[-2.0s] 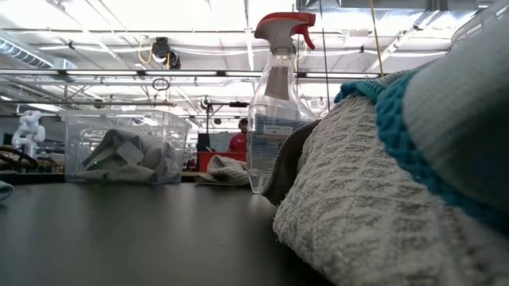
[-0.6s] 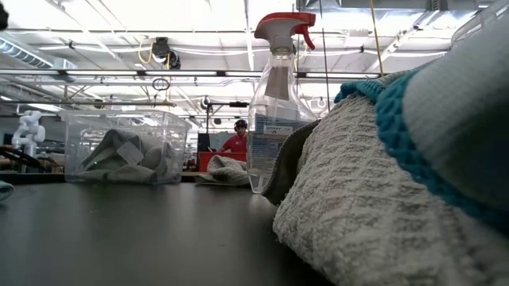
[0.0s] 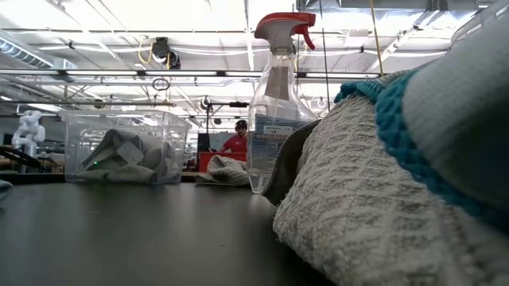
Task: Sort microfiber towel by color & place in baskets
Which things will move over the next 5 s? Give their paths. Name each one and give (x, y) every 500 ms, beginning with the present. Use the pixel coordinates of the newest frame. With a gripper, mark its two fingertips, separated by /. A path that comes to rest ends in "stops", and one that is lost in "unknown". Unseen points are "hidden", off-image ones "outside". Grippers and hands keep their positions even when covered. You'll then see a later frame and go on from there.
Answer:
teal towel with white tag: (4, 191) (11, 180) (83, 71) (142, 28) (279, 17) (309, 14) (325, 9) (328, 8) (335, 9) hidden hidden
robot's left gripper: outside outside (26, 28)/(17, 19) outside outside outside outside outside outside outside outside

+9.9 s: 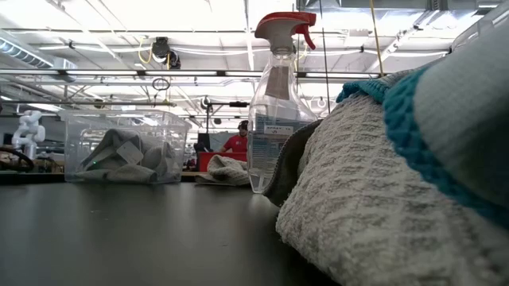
light blue towel with teal trim: (452, 122) (452, 122) (452, 122) (452, 122) (452, 122) (452, 122) (452, 122) (452, 122) (453, 122) (452, 129) (449, 133)

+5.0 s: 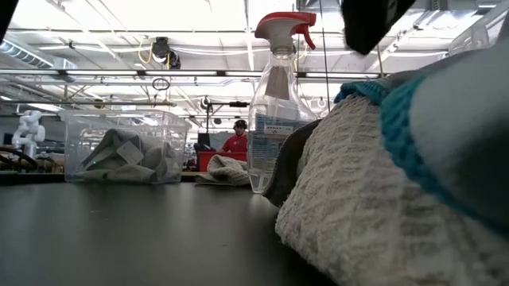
light blue towel with teal trim: (449, 133) (439, 64) (429, 48) (419, 32) hidden hidden hidden hidden hidden hidden hidden

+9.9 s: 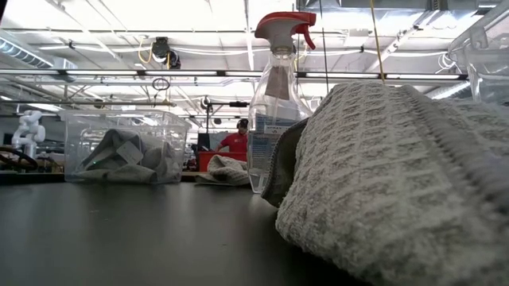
gray waffle-weave towel: (399, 183) (399, 183) (399, 183) (400, 191) (400, 190) (358, 141) (259, 66) (176, 7) (173, 19) (155, 48) (142, 63)
robot's left gripper: outside outside (362, 61)/outside (370, 165)/(448, 122) (335, 217)/(350, 223) (337, 76)/(341, 70) outside outside outside (152, 30)/(154, 30) (143, 49)/(145, 50)

